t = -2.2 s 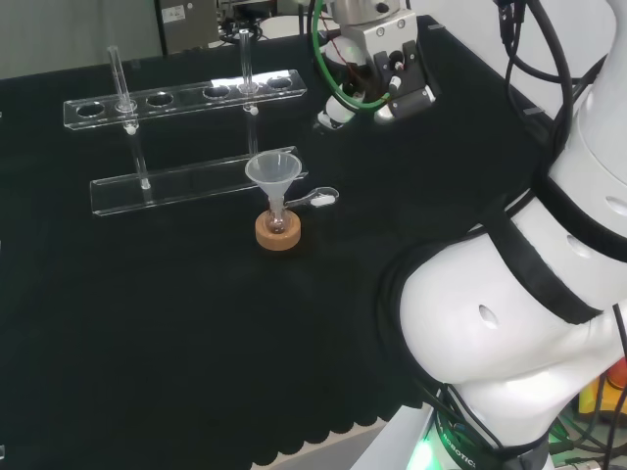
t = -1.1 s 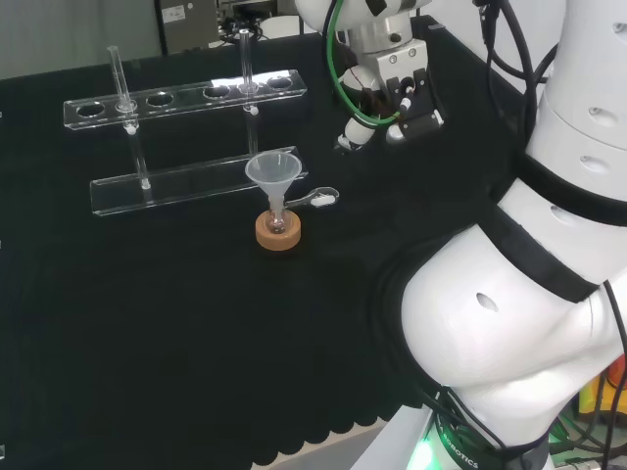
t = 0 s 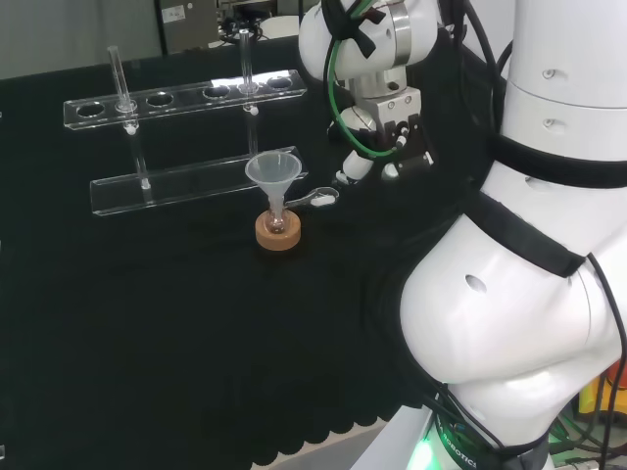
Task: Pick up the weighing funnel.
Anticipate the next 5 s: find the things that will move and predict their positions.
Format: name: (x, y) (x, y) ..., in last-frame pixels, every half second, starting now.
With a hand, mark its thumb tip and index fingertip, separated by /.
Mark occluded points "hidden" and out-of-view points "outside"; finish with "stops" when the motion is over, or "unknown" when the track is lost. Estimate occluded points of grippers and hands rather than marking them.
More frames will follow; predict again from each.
white and black robot hand: (339, 181)/(357, 157) (333, 190)/(351, 166) (326, 199)/(344, 174) (325, 202)/(342, 178) (323, 206)/(340, 182) (322, 208)/(338, 185) (322, 211)/(337, 187) (321, 213)/(336, 189) (321, 215)/(335, 191) stops

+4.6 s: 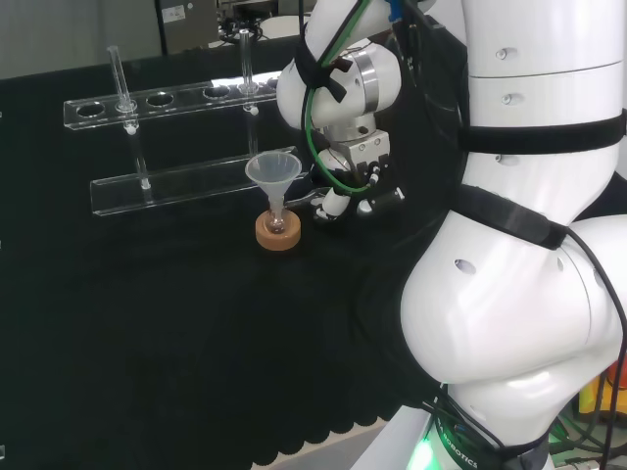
glass weighing funnel with white powder: (315, 199) (315, 199) (315, 199) (316, 198) (315, 197) (318, 193) (324, 186) (330, 180) (337, 172) (344, 164) (350, 155)
white and black robot hand: (319, 215)/(332, 193) (318, 214)/(330, 193) (318, 213)/(329, 193) (320, 211)/(328, 192) (320, 208)/(328, 191) (323, 203)/(331, 187) (330, 196)/(337, 180) (337, 188)/(344, 173) (344, 180)/(351, 165) (352, 172)/(358, 156) (359, 163)/(365, 147)

